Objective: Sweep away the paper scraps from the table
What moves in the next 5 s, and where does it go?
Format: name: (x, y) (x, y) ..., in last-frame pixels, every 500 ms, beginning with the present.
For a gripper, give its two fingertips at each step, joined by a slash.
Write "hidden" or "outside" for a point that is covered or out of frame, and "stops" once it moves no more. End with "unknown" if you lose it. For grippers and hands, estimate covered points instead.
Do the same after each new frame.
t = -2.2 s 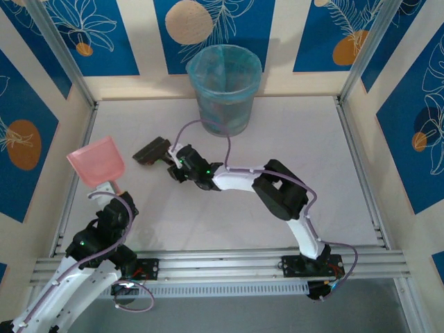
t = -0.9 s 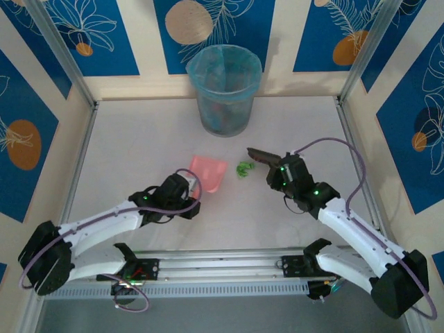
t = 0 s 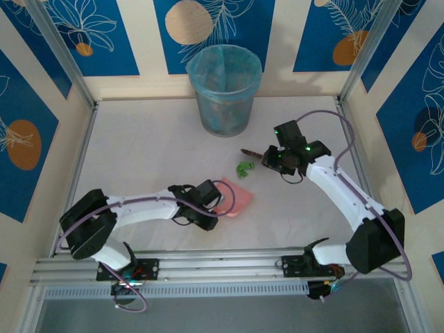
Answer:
pink dustpan: (230, 199) (227, 193) (223, 193) (221, 193) (223, 192) (226, 193) (227, 192) (226, 193) (216, 173) (201, 155) (216, 122)
dark hand brush: (261, 157) (246, 161) (235, 166) (247, 161) (257, 157) (247, 168) (248, 178) (264, 170) (273, 158) (261, 157) (239, 163)
green paper scrap: (244, 169) (243, 169) (234, 173) (235, 172) (235, 172) (234, 176) (234, 188) (232, 187) (223, 170) (196, 161) (210, 129)
robot's left gripper: (208, 221)/(213, 224) (205, 217)/(210, 220) (202, 217)/(206, 220) (198, 218)/(203, 220) (201, 218)/(205, 221) (204, 217)/(209, 220) (206, 216)/(211, 219) (205, 216)/(210, 219) (198, 203)/(203, 205) (185, 191)/(191, 193) (210, 161)/(216, 162)
robot's right gripper: (266, 161)/(274, 164) (248, 167)/(255, 169) (244, 170)/(251, 173) (258, 168)/(265, 171) (264, 164)/(272, 165) (251, 177)/(259, 176) (258, 188)/(266, 186) (273, 182)/(281, 182) (282, 176)/(289, 178) (270, 172)/(276, 173) (250, 182)/(256, 182)

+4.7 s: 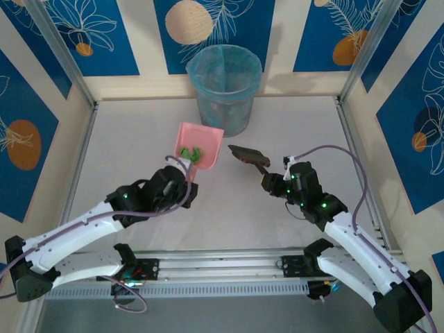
pink dustpan: (198, 148) (228, 105) (230, 88) (232, 71) (234, 55) (248, 63) (262, 72) (253, 102) (225, 145) (216, 159) (207, 174)
dark hand brush: (253, 160) (230, 166) (231, 163) (231, 161) (232, 159) (235, 158) (239, 157) (244, 156) (247, 158) (246, 160) (244, 163)
green paper scrap: (191, 155) (223, 112) hidden hidden hidden hidden hidden hidden hidden hidden hidden
robot's left gripper: (189, 184)/(194, 185) (222, 143)/(228, 143) (237, 110)/(241, 107) (249, 78)/(251, 73) (256, 74)/(256, 68) (260, 70)/(259, 65) (285, 87)/(287, 82) (259, 143)/(262, 142) (210, 198)/(214, 199) (184, 216)/(190, 216) (184, 213)/(190, 214)
robot's right gripper: (264, 178)/(270, 179) (246, 185)/(252, 185) (249, 181)/(256, 180) (249, 181)/(255, 180) (247, 182)/(254, 180) (247, 182)/(254, 180) (249, 181)/(256, 179) (255, 180)/(262, 178) (258, 179)/(264, 179) (255, 183)/(262, 183) (254, 182)/(261, 181)

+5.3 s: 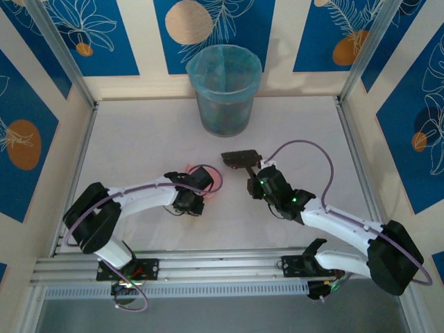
robot's left gripper: (190, 209)/(195, 210) (194, 204)/(201, 205) (186, 193)/(209, 196) (156, 188)/(181, 188) (136, 187)/(161, 182) (127, 188)/(153, 182) (123, 139)/(146, 125) (105, 153)/(129, 142) (108, 157)/(133, 150) (115, 152)/(141, 147) (124, 160)/(148, 158)
robot's right gripper: (252, 181)/(259, 180) (256, 177)/(263, 177) (257, 178)/(265, 177) (253, 181)/(261, 181) (248, 181)/(260, 180) (270, 172)/(286, 177) (303, 140)/(320, 157) (294, 152)/(315, 161) (286, 156)/(308, 158) (278, 155)/(300, 153) (277, 158)/(299, 155)

